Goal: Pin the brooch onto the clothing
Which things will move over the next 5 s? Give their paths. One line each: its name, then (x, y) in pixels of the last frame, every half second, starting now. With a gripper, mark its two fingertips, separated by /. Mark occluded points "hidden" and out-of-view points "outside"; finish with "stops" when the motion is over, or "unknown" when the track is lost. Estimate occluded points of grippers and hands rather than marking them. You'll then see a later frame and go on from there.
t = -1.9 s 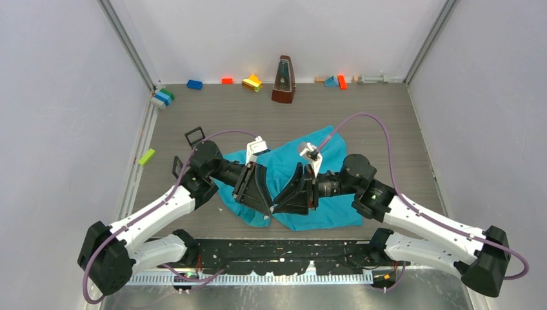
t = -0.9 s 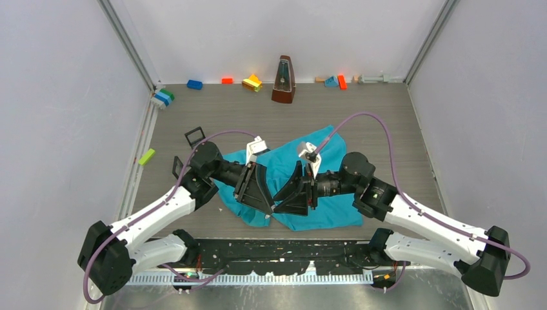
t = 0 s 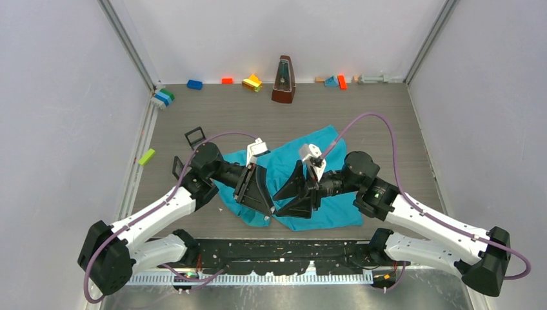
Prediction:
round white brooch: (273, 210) (271, 212) (270, 214) (271, 213) (272, 211) (276, 206) (280, 201) (280, 203) (279, 204) (275, 195) (268, 180)
robot's left gripper: (275, 212)/(272, 213) (275, 212)/(272, 213) (274, 213)/(271, 214) (274, 214)/(270, 215) (275, 213)/(271, 213) (270, 188)/(268, 194) (266, 198)/(270, 208) (276, 203)/(277, 207) (277, 207)/(277, 207) (274, 198)/(275, 199) (267, 180)/(267, 181)
robot's right gripper: (276, 213)/(272, 198) (273, 213)/(269, 202) (270, 211)/(268, 206) (270, 212)/(267, 207) (269, 212)/(269, 212) (276, 201)/(276, 201) (281, 196)/(281, 196) (277, 198)/(277, 198) (278, 200)/(278, 200) (288, 182)/(293, 176) (277, 179)/(281, 174)

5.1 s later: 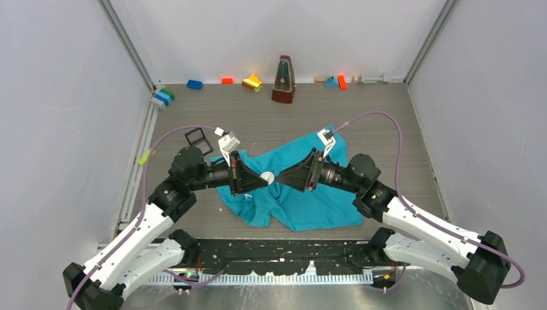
round white brooch: (267, 178) (267, 178) (267, 178) (271, 186) (273, 195) (271, 198) (269, 196) (268, 194) (268, 193) (266, 193) (263, 194)
robot's left gripper: (267, 181)/(267, 181) (267, 180)/(268, 181) (268, 180)/(268, 181) (259, 172)/(267, 191) (268, 193)/(269, 199) (269, 199)/(269, 199) (267, 195)/(267, 196) stops
robot's right gripper: (276, 177)/(279, 173) (273, 176)/(274, 173) (270, 180)/(270, 180) (276, 183)/(277, 183) (277, 199)/(277, 199) (276, 200)/(276, 200) (274, 195)/(275, 190) (268, 194)/(268, 191) (269, 196)/(269, 193) (267, 196)/(267, 195) (263, 197)/(263, 197)

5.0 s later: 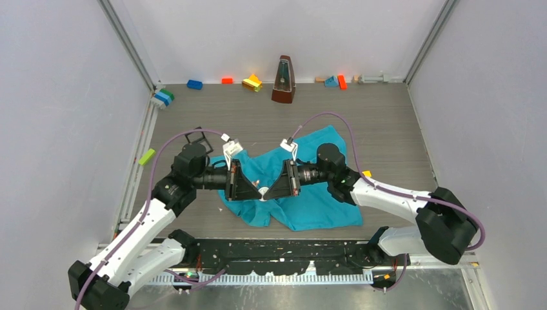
round white brooch: (263, 194) (265, 194) (261, 185) (246, 188) (242, 178) (239, 175) (238, 179) (239, 176) (237, 177) (235, 178) (235, 183)
small orange brooch: (256, 185) (256, 185) hidden (256, 185) (256, 185) (256, 185) (257, 187) (262, 203) stops
robot's left gripper: (263, 195)/(263, 196) (264, 195)/(264, 195) (262, 186)/(262, 187) (242, 192)/(242, 191) (241, 177)/(242, 176) (236, 177)/(237, 176) (235, 179)/(236, 178) (237, 176)/(237, 176) (229, 159)/(230, 159) (231, 173)/(232, 173) (234, 184)/(234, 184)
robot's right gripper: (263, 197)/(263, 197) (263, 198)/(264, 197) (270, 191)/(273, 187) (270, 196)/(280, 193) (280, 217)/(280, 217) (286, 222)/(295, 219) (282, 218)/(282, 218) (298, 245)/(299, 244) (282, 209)/(293, 207) (259, 195)/(269, 191) (270, 194)/(271, 194)

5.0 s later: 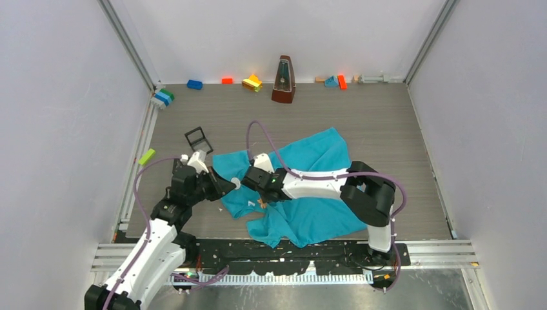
teal garment: (298, 191) (301, 194) (300, 196) (298, 199) stops
round white brooch: (235, 183) (244, 187) (247, 187) (245, 188) (243, 193) (238, 204) (237, 211) (238, 214) hidden hidden hidden
small orange brooch: (262, 204) (268, 204) (265, 217) (267, 240) (269, 252) stops
robot's left gripper: (234, 185)/(234, 184) (245, 192)/(246, 192) (246, 188)/(247, 188) (244, 190)/(244, 189) (243, 194)/(243, 194) (236, 205)/(237, 204) (235, 215)/(236, 215) (238, 215)/(239, 215) (239, 213)/(240, 213) (240, 213)/(241, 213) (243, 211)/(244, 211)
robot's right gripper: (270, 194)/(272, 194) (277, 196)/(278, 196) (264, 204)/(265, 203) (258, 241)/(261, 239) (262, 207)/(271, 203) (252, 219)/(260, 215) (252, 216)/(252, 216) (248, 214)/(248, 214) (244, 221)/(245, 220) (244, 225)/(244, 225) (242, 227)/(243, 227)

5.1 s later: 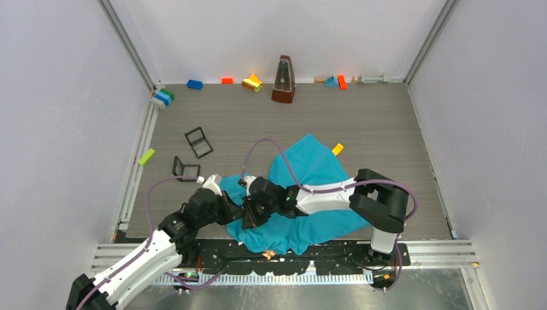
round white brooch: hidden (249, 202) (252, 201) (259, 202) (264, 205) (265, 205) (266, 206) (265, 205) (265, 204) (263, 201) (261, 197)
robot's left gripper: (244, 211)/(245, 211) (248, 203)/(249, 202) (251, 203)/(252, 203) (259, 201)/(260, 202) (264, 204)/(264, 205) (264, 206)/(264, 206) (264, 206)/(264, 207) (264, 206)/(264, 206) (264, 206)/(264, 206) (263, 204)/(263, 204) (262, 198)/(262, 199)
robot's right gripper: (243, 228)/(243, 227) (261, 200)/(269, 196) (265, 204)/(272, 200) (270, 202)/(273, 194) (273, 208)/(275, 198) (271, 208)/(272, 202) (269, 208)/(269, 203) (266, 206)/(266, 204) (265, 205)/(265, 203) (265, 202)/(266, 201) (267, 195)/(267, 194)

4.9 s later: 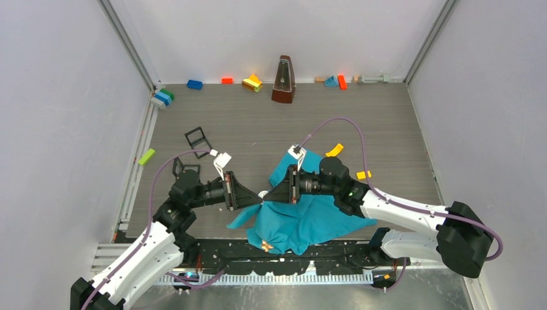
teal garment: (304, 207) (304, 207) (300, 205) (294, 194) (293, 189) (292, 184) (292, 173) (292, 164) stops
round white brooch: (262, 197) (258, 198) (244, 183) (237, 150) (243, 144) (250, 139) (259, 129) (266, 121) stops
small orange brooch: (267, 246) (267, 248) (260, 240) (242, 211) hidden hidden hidden hidden (241, 155) stops
robot's left gripper: (262, 199)/(262, 199) (258, 199)/(258, 200) (247, 189)/(247, 189) (236, 135)/(240, 133) (223, 162)/(245, 158) (234, 191)/(244, 189) (248, 168)/(250, 167) (236, 160)/(254, 158) (220, 192)/(238, 189) (222, 192)/(237, 189) (225, 189)/(238, 186)
robot's right gripper: (266, 195)/(267, 194) (275, 195)/(280, 191) (297, 180)/(312, 179) (324, 177)/(342, 178) (330, 185)/(346, 188) (334, 193)/(339, 194) (328, 169)/(328, 169) (325, 159)/(338, 163) (342, 184)/(355, 189) (346, 196)/(353, 199) (346, 196)/(348, 197)

